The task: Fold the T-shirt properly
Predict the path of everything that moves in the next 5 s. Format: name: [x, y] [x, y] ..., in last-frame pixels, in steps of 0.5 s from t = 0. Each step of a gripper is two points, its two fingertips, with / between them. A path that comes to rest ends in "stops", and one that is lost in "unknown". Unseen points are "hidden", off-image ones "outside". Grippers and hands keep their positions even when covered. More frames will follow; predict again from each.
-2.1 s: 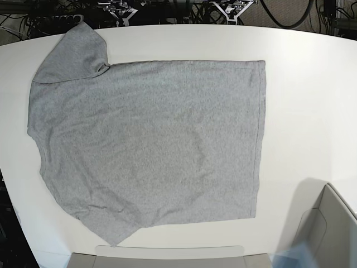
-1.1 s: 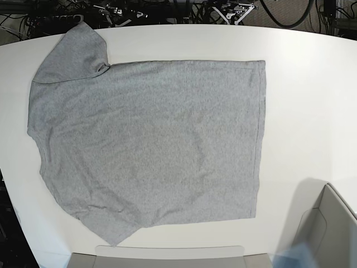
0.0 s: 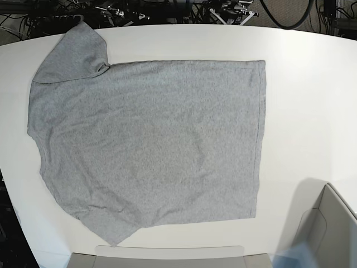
robot's left gripper: [227, 17]/[227, 17] outside outside outside [326, 41]/[325, 41] [327, 85]/[326, 85] [294, 85]/[274, 80] [273, 87]/[254, 78] stops
robot's right gripper: [130, 16]/[130, 16] outside outside outside [109, 16]/[109, 16] [106, 45]/[105, 45] [90, 68]/[85, 70] [51, 40]/[47, 39] [52, 38]/[48, 37] [54, 47]/[51, 46] [76, 54]/[73, 52]

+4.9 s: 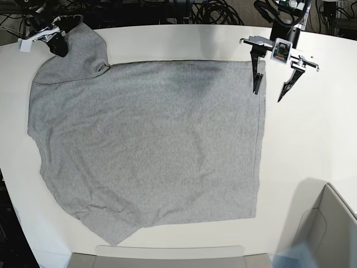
grey T-shirt: [142, 138] [142, 138] [142, 138] [142, 138] [142, 137] [142, 136] [150, 129] [150, 137] [153, 148] [155, 154] [155, 156]
robot's left gripper: [273, 90]/[254, 81] [254, 76]/[236, 68] [280, 76]/[270, 82] [272, 65]/[263, 72] [257, 65]/[247, 71] [252, 63]/[251, 64] [276, 57]/[275, 58] [274, 72]/[274, 73] [278, 93]/[277, 94] [280, 112]/[280, 112] [280, 130]/[279, 131]
robot's right gripper: [65, 52]/[62, 51] [82, 54]/[79, 52] [74, 48]/[70, 47] [70, 49]/[66, 48] [70, 49]/[65, 49] [65, 51]/[65, 51] [48, 50]/[48, 50] [38, 70]/[38, 70] [54, 99]/[53, 99] [68, 123]/[68, 123] [65, 139]/[65, 139]

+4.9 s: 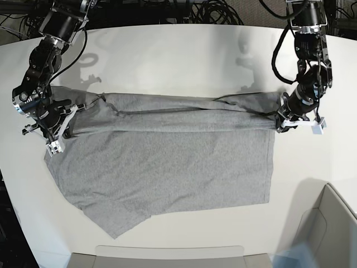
grey T-shirt: [155, 156] [156, 159] [156, 161] [156, 162] [156, 162] [156, 162] [157, 162] [157, 162] [157, 162] [157, 162] [165, 147]
robot's left gripper: [279, 127]/[278, 128] [280, 139]/[279, 140] [274, 143]/[273, 144] [277, 142]/[273, 147] [277, 142]/[272, 149] [273, 127]/[267, 133] [272, 124]/[266, 130] [268, 112]/[260, 119] [282, 102]/[273, 109] [272, 107]/[263, 114] [279, 104]/[278, 105]
robot's right gripper: [65, 136]/[65, 136] [76, 149]/[76, 149] [81, 168]/[81, 168] [82, 176]/[78, 176] [77, 178]/[69, 180] [46, 122]/[38, 122] [50, 118]/[44, 116] [53, 122]/[47, 120] [50, 118]/[43, 116] [49, 119]/[44, 118] [37, 116]/[36, 116]

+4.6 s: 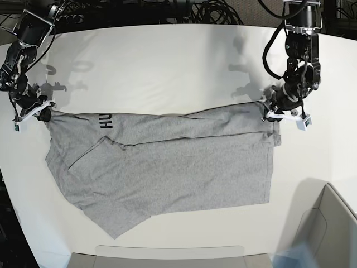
grey T-shirt: [157, 162] [167, 144] [176, 125] [185, 106] [189, 103] [189, 103] [189, 103] [189, 103] [191, 99] [193, 94] [193, 94]
robot's left gripper: [271, 107]/[265, 112] [279, 103]/[278, 104] [288, 75]/[287, 76] [309, 51]/[308, 52] [316, 50]/[310, 56] [332, 65]/[325, 71] [327, 101]/[319, 108] [317, 103]/[310, 109] [315, 109]/[308, 115] [310, 110]/[303, 116] [311, 107]/[304, 114]
robot's right gripper: [48, 119]/[46, 118] [37, 114]/[36, 113] [49, 85]/[48, 86] [59, 65]/[58, 65] [66, 59]/[62, 59] [51, 65]/[44, 67] [92, 129]/[85, 132] [108, 149]/[102, 151] [106, 105]/[99, 107] [94, 156]/[87, 157] [104, 157]/[98, 157]

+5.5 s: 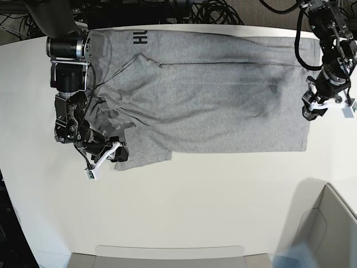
grey T-shirt: [193, 94] [193, 94] [193, 94] [193, 94] [193, 94] [193, 94] [188, 106] [182, 119] stops
robot's left gripper: [310, 107]/[304, 115] [303, 137]/[295, 144] [311, 131]/[302, 137] [305, 139]/[295, 143] [306, 137]/[296, 141] [295, 137]/[291, 138] [298, 149]/[296, 150] [302, 157]/[299, 158] [306, 164]/[297, 169] [300, 158]/[290, 162] [285, 163]/[275, 166]
robot's right gripper: [123, 154]/[118, 154] [123, 154]/[117, 154] [119, 153]/[114, 153] [118, 153]/[112, 153] [117, 153]/[112, 153] [118, 155]/[117, 155] [107, 183]/[107, 183] [104, 202]/[103, 203] [107, 188]/[106, 188] [111, 175]/[111, 175] [111, 175]/[111, 175]

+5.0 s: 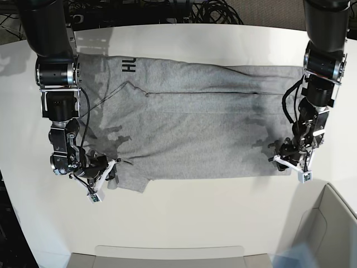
grey T-shirt: [181, 121] [181, 121] [181, 121] [189, 125] [189, 115] [189, 110] [190, 107] [187, 101] [186, 98] stops
robot's left gripper: [285, 163]/[275, 166] [278, 165]/[267, 166] [272, 166]/[267, 167] [274, 169]/[271, 170] [287, 163]/[284, 164] [288, 155]/[285, 155] [295, 144]/[292, 144] [297, 126]/[294, 126] [296, 112]/[294, 112] [299, 103]/[289, 101] [311, 106]/[301, 104]
robot's right gripper: [111, 175]/[111, 175] [113, 174]/[112, 174] [112, 175]/[111, 175] [113, 181]/[112, 181] [108, 171]/[107, 171] [102, 150]/[101, 150] [100, 137]/[100, 138] [91, 121]/[90, 121] [95, 91]/[95, 92] [96, 86]/[95, 86] [94, 84]/[93, 85]

